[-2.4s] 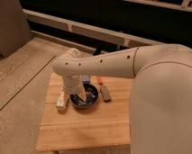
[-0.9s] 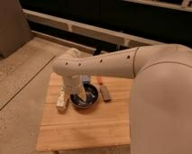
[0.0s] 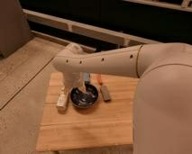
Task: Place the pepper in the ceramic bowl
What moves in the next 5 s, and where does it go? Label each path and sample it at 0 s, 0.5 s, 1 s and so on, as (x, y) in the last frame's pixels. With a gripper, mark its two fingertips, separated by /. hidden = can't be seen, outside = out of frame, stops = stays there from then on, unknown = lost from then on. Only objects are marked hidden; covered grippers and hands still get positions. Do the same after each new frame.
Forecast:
robot's right gripper: (66, 95)/(84, 92) (65, 83)/(83, 78) (66, 80)/(84, 75) (76, 71)/(93, 67) (88, 60)/(104, 57) (88, 61)/(104, 59) (86, 64)/(102, 62) (91, 65)/(106, 63) (94, 66)/(108, 66) (95, 68)/(109, 69) (94, 74)/(107, 75)

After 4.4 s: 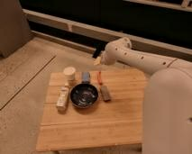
red chili pepper: (100, 78) (100, 78) (100, 78) (100, 78) (99, 79) (98, 77) (96, 70) (91, 66) (87, 72) (84, 78) (81, 84)
robot's right gripper: (94, 67)/(108, 67) (95, 73)/(108, 74) (90, 80)/(103, 81) (92, 83)/(105, 83) (95, 81)/(100, 81) (98, 82)/(99, 82) (94, 67)/(95, 67) (89, 68)/(90, 68) (82, 75)/(83, 75) (81, 81)/(82, 81) (78, 84)/(79, 84)

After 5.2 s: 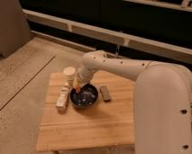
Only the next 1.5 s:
red chili pepper: (79, 88) (82, 91) (83, 94) (83, 94)
robot's right gripper: (76, 89)/(77, 89) (80, 93)/(81, 92) (80, 95)/(84, 95) (75, 96)/(88, 94)

